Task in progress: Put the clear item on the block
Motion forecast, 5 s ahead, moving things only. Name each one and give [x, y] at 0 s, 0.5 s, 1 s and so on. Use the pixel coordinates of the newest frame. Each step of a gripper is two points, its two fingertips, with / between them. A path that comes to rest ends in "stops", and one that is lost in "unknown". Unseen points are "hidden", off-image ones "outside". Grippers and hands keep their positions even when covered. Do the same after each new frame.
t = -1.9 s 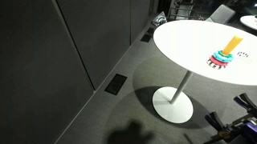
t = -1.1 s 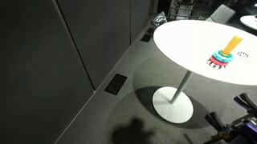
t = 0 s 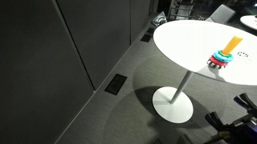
gripper: outside outside outside outside outside outside/[252, 6] outside/[239, 20] [255, 34]/[236, 32] [255, 34]/[235, 33] outside/[239, 37] [252, 47]/[233, 44]

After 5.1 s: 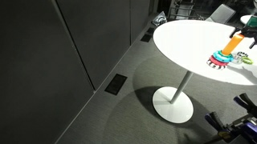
clear plastic ring: [235, 58] [235, 58] [235, 58] [235, 58] [235, 58] [235, 58] [235, 58] [235, 58] [236, 59] [236, 58] [237, 52]
gripper: [250, 48]/[231, 46] [244, 52]/[227, 50] [244, 56]/[227, 53] [243, 57]/[226, 54] [240, 58]/[224, 54] [241, 59]/[224, 55] [243, 59]/[226, 56] [245, 60]/[227, 56] [245, 62]/[227, 58] [243, 63]/[227, 59] [243, 57]/[227, 53]

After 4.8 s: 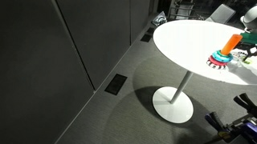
clear plastic ring: [236, 56] [238, 45] [239, 35] [238, 29] [237, 28] [237, 31] [239, 33] [241, 37] [230, 48] [226, 51] [226, 51]
gripper: [243, 60]/[227, 56] [245, 50]/[228, 46] [248, 38]/[230, 34] [247, 31]/[228, 27] [245, 33]/[225, 30] [248, 34]/[227, 32] [249, 35]/[228, 34] [251, 40]/[229, 39] [253, 40]/[230, 39] outside/[236, 40] outside/[242, 36]

